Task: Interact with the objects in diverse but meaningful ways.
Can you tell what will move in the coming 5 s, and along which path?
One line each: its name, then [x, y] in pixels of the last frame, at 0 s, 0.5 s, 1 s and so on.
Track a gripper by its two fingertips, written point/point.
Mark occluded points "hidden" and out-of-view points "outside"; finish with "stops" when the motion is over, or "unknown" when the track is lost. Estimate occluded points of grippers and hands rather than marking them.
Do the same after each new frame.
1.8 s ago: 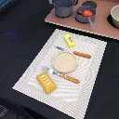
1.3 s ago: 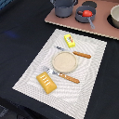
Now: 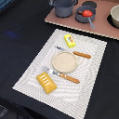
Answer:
gray two-handled pot: [64, 7] [64, 7] [64, 7] [64, 7] [64, 7] [64, 7] [64, 7] [64, 7] [66, 8] [67, 9] [66, 8]
gripper: [53, 2]/outside [53, 2]/outside [53, 4]/outside [54, 6]/[64, 1] [54, 8]/[65, 3] [55, 11]/[65, 5] [55, 12]/[65, 7] [56, 13]/[64, 8] [59, 11]/[61, 10] [60, 11]/[60, 11] [60, 11]/[60, 11]

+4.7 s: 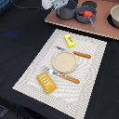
gray two-handled pot: [67, 9] [65, 7] [65, 4] [64, 1] [58, 3] [52, 6] [45, 17] [40, 27] [40, 35] [39, 40] [38, 45]
gripper: [60, 11]/[60, 11] [60, 11]/[60, 11] [60, 8]/[60, 8] outside outside [45, 3]/[45, 3] [37, 19]/[37, 19] [32, 32]/[32, 31] [32, 39]/[33, 39] [33, 45]/[33, 45] [30, 52]/[30, 52]

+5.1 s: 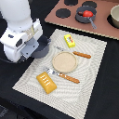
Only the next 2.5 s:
gripper: [30, 53]/[30, 52] [30, 54]/[35, 49] [29, 51]/[38, 41] [28, 46]/[37, 35] [41, 31]/[47, 20] [51, 26]/[55, 16]

